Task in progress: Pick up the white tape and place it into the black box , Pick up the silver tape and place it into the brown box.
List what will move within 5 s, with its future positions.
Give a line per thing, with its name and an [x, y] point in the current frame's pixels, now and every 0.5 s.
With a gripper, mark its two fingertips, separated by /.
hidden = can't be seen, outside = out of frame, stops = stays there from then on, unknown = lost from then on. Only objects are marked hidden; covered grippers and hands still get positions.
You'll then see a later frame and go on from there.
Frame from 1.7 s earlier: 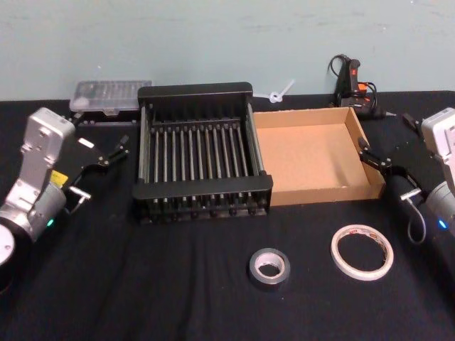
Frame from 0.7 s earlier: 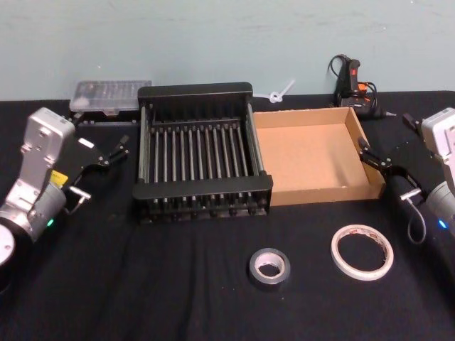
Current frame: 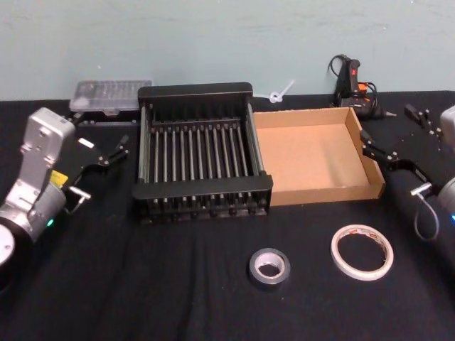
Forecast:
robot's right gripper: [362, 130]/[404, 108] [360, 145]/[398, 122] [359, 177]/[393, 152] [362, 219]/[394, 195] [363, 236]/[393, 211] [359, 239]/[389, 215] [354, 243]/[383, 219] [351, 243]/[380, 220] stops

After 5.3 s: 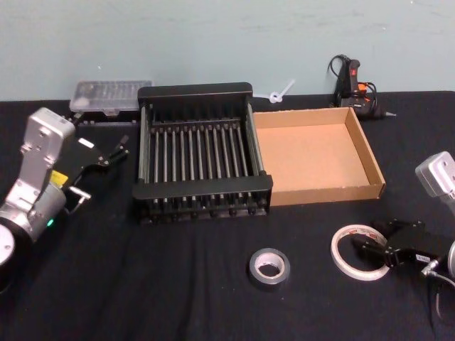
white tape roll: [362, 252] [357, 255] [356, 254] [353, 245] [342, 211] [321, 180] [298, 158] [269, 144] [243, 138] [232, 134] [233, 140]
robot's right gripper: [356, 239]/[375, 225] [365, 235]/[370, 231] [366, 234]/[370, 231] [364, 229]/[368, 226] [354, 190]/[357, 187] [333, 160]/[337, 158] [309, 139]/[313, 136] [280, 125]/[283, 123] [253, 118]/[257, 115] [243, 114]/[247, 111] [244, 114]/[247, 111]

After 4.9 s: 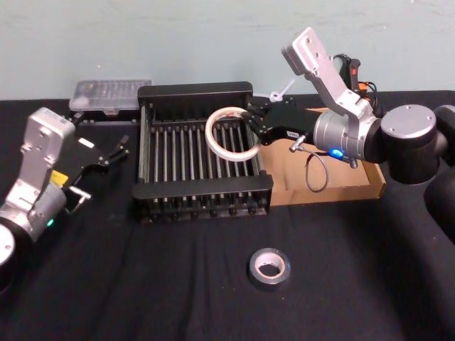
white tape roll: [233, 134] [233, 161] stops
robot's right gripper: [244, 114]/[247, 111] [238, 118]/[250, 107] [231, 124]/[256, 101] [233, 124]/[261, 98] [261, 117]/[291, 91] [294, 154]/[322, 126] [292, 216]/[316, 185] [278, 247]/[299, 212] [269, 257]/[289, 221] [267, 267]/[285, 231] [265, 266]/[283, 230]

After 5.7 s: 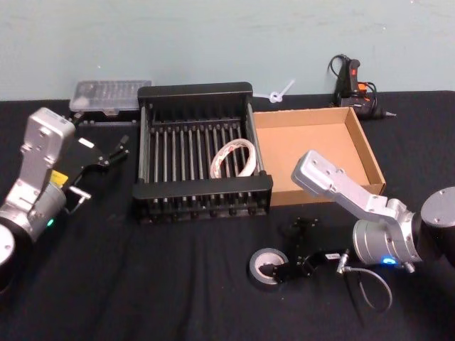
silver tape roll: [269, 269] [271, 267] [272, 266] [277, 255] [282, 244] [300, 204] [318, 164] [327, 154] [324, 160] [320, 170] [320, 170]
robot's right gripper: [264, 267]/[283, 232] [265, 264]/[281, 234] [270, 255]/[277, 242] [273, 252]/[276, 245] [279, 237]/[282, 231] [305, 187]/[310, 182] [324, 149]/[330, 145] [331, 143]/[337, 139] [328, 145]/[337, 138] [319, 150]/[343, 134] [316, 153]/[347, 131]

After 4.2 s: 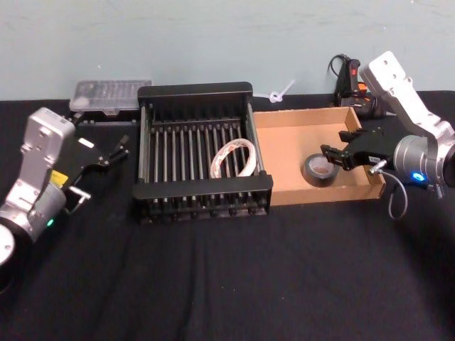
robot's right gripper: [324, 147]/[339, 137] [317, 152]/[346, 132] [316, 153]/[347, 131] [326, 132]/[363, 113] [333, 143]/[372, 126] [343, 145]/[383, 131] stops

